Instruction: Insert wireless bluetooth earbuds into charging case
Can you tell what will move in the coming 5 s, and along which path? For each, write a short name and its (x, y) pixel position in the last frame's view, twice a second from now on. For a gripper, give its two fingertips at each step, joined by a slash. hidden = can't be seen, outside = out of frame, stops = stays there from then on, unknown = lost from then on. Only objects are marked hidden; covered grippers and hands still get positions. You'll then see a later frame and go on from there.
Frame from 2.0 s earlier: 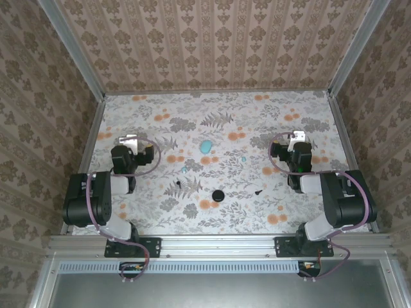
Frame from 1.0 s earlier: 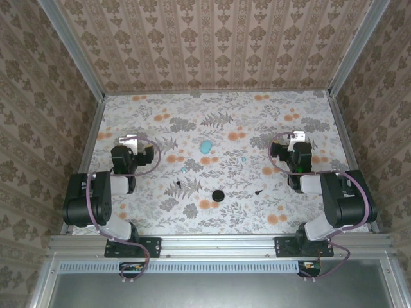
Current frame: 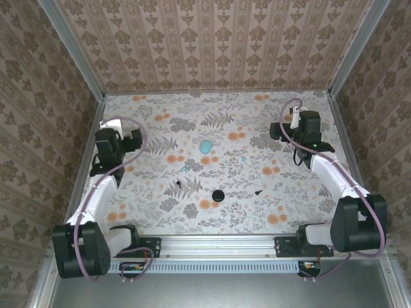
round black charging case: (218, 196) (218, 196) hidden hidden hidden hidden hidden hidden hidden hidden (211, 121)
robot's left gripper: (111, 134)/(135, 130) (136, 156)/(158, 152) (143, 164)/(165, 163) (146, 166)/(166, 165) (153, 163)/(170, 164) (182, 155)/(196, 164) (210, 143)/(223, 155) (214, 136)/(225, 144) (216, 135)/(217, 136) (202, 123)/(203, 124) (211, 120)/(211, 121)
robot's right gripper: (275, 125)/(295, 126) (223, 186)/(239, 176) (210, 201)/(223, 186) (212, 204)/(223, 190) (214, 193)/(223, 187) (217, 153)/(228, 154) (216, 138)/(225, 143) (217, 138)/(225, 144) (217, 134)/(227, 141) (227, 121)/(235, 120) (218, 122)/(221, 120)

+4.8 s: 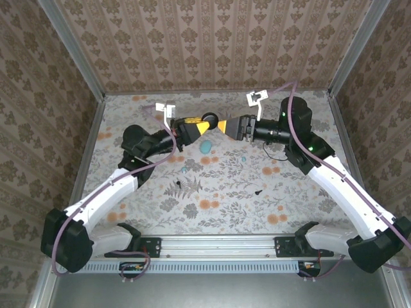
round black charging case: (210, 121) (213, 122) (217, 124) (219, 126) (218, 126) (218, 123) (218, 121) (217, 126) (215, 131) (214, 136) (212, 139)
robot's left gripper: (207, 121)/(207, 122) (214, 120)/(214, 121) (216, 124)/(216, 125) (217, 126)/(217, 126) (215, 125)/(216, 130) (216, 122)/(217, 126) (217, 122)/(217, 124) (218, 123)/(218, 124) (218, 127)/(218, 128) (211, 137)/(211, 139) (210, 138)/(210, 141)
robot's right gripper: (219, 123)/(225, 121) (217, 123)/(220, 121) (221, 122)/(224, 120) (219, 125)/(220, 125) (219, 125)/(220, 125) (218, 121)/(219, 121) (218, 121)/(219, 120) (219, 120)/(220, 120) (220, 125)/(224, 123) (217, 127)/(221, 123) (210, 136)/(213, 131)

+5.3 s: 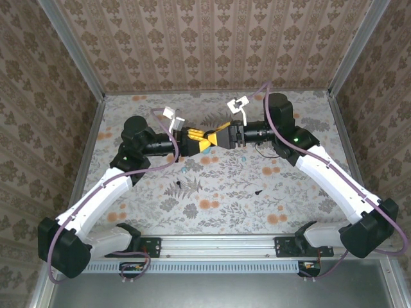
round black charging case: (211, 139) (209, 138) (189, 140) (162, 152) (149, 167) (149, 168) (149, 170) (149, 171) (151, 172) (162, 166) (181, 151)
robot's left gripper: (209, 138)/(209, 141) (206, 140)/(206, 142) (184, 142)/(186, 144) (158, 155)/(160, 157) (147, 171)/(150, 172) (148, 172)/(150, 174) (147, 174)/(150, 175) (146, 175)/(149, 177) (149, 176)/(151, 178) (161, 168)/(163, 170) (181, 154)/(182, 155)
robot's right gripper: (210, 137)/(213, 132) (212, 128)/(216, 126) (216, 125)/(223, 125) (185, 161)/(195, 160) (167, 177)/(175, 175) (173, 179)/(181, 177) (174, 182)/(181, 180) (176, 184)/(181, 182) (180, 183)/(182, 182) (196, 169)/(197, 169) (213, 146)/(214, 146)

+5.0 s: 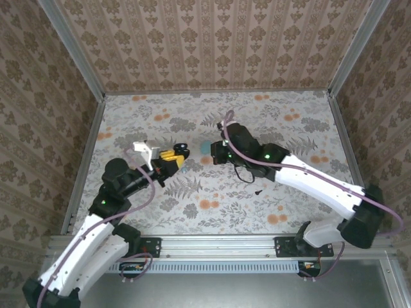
round black charging case: (181, 151) (198, 148) (200, 146) (201, 146) (201, 146) (202, 146) (202, 146) (203, 145) (204, 145) (210, 147) (219, 160)
black earbud: hidden (216, 140) (208, 139) hidden hidden hidden hidden hidden (203, 141) (209, 144) (218, 158)
robot's left gripper: (180, 154)/(182, 155) (197, 149)/(199, 151) (199, 148)/(200, 150) (199, 148)/(200, 150) (200, 149)/(201, 152) (200, 150)/(202, 152) (201, 149)/(202, 151) (201, 149)/(202, 151) (201, 147)/(202, 150) (208, 148)/(209, 150) (217, 163)/(219, 165)
robot's right gripper: (213, 146)/(214, 146) (222, 141)/(223, 141) (208, 138)/(209, 138) (202, 140)/(203, 140) (200, 139)/(201, 138) (201, 142)/(201, 141) (201, 144)/(202, 143) (199, 147)/(205, 141) (211, 136)/(221, 130) (243, 141)/(253, 143) (252, 183)/(262, 188)

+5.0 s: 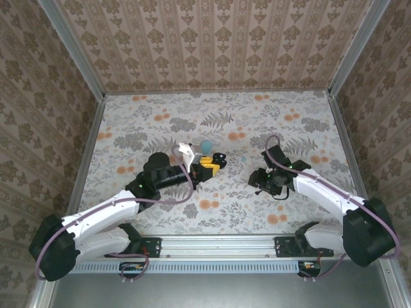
round black charging case: (219, 160) (228, 168) (229, 167) (229, 167) (229, 168) (228, 167) (227, 165) stops
black earbud: (218, 158) (227, 166) (229, 164) (229, 165) (229, 165) (228, 164) (227, 163) stops
robot's left gripper: (217, 163)/(218, 165) (226, 170)/(227, 172) (227, 168)/(229, 170) (227, 168)/(229, 171) (227, 169)/(229, 172) (227, 168)/(228, 171) (225, 167)/(227, 169) stops
robot's right gripper: (252, 183)/(262, 187) (253, 188)/(261, 192) (256, 181)/(260, 183) (256, 185)/(258, 186) (262, 196)/(265, 197) (262, 193)/(266, 195) (256, 189)/(264, 191) (252, 191)/(261, 193) (253, 193)/(260, 194) (255, 195)/(261, 195) (253, 192)/(259, 192)

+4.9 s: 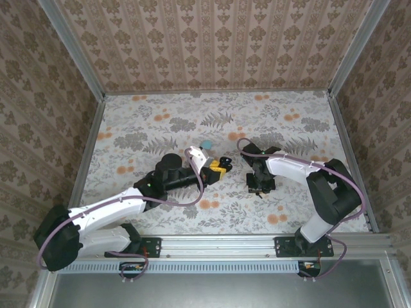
round black charging case: (225, 164) (225, 164) (225, 164) (226, 161) (227, 150) (229, 146) stops
black earbud: (225, 162) (225, 162) (225, 162) (225, 158) (226, 147) (227, 144) stops
robot's left gripper: (223, 166)/(225, 169) (223, 166)/(225, 168) (223, 166)/(225, 168) (224, 163)/(225, 165) (225, 152)/(227, 154) (226, 149)/(228, 151) stops
robot's right gripper: (253, 191)/(259, 191) (255, 194)/(260, 194) (256, 193)/(258, 193) (256, 171)/(257, 171) (253, 149)/(254, 149) (243, 136)/(243, 136) (235, 138)/(236, 138) (233, 139)/(234, 140) (232, 141)/(233, 141) (230, 141)/(233, 142) (231, 141)/(237, 143)

